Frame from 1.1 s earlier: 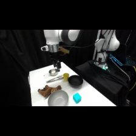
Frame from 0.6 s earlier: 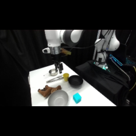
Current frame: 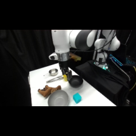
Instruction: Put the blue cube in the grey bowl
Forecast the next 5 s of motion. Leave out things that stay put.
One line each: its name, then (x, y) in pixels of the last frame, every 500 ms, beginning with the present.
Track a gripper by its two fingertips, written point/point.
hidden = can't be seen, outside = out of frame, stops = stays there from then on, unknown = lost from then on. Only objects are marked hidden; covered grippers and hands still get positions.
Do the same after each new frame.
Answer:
blue cube: (77, 98) (77, 98) (77, 98) (77, 98) (77, 98) (77, 98) (77, 98) (76, 98) (76, 95) (75, 90) (69, 87)
gripper: (64, 74)/(69, 80) (69, 79)/(75, 86) (72, 84)/(79, 92) (74, 88)/(80, 97) (74, 91)/(80, 99) (75, 93)/(81, 101) (76, 95)/(81, 103) (75, 97)/(79, 101) (75, 93)/(79, 97) (75, 87)/(79, 92) (70, 84)/(73, 89)

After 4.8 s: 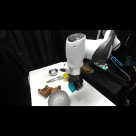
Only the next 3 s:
blue cube: (73, 87) (64, 87) (60, 90) (58, 94) (57, 99) (57, 99) (57, 100)
gripper: (72, 85)/(76, 90) (64, 84)/(67, 89) (58, 87)/(60, 92) (56, 92)/(58, 97) (56, 94)/(59, 100) (55, 93)/(59, 101) (55, 86)/(60, 93)

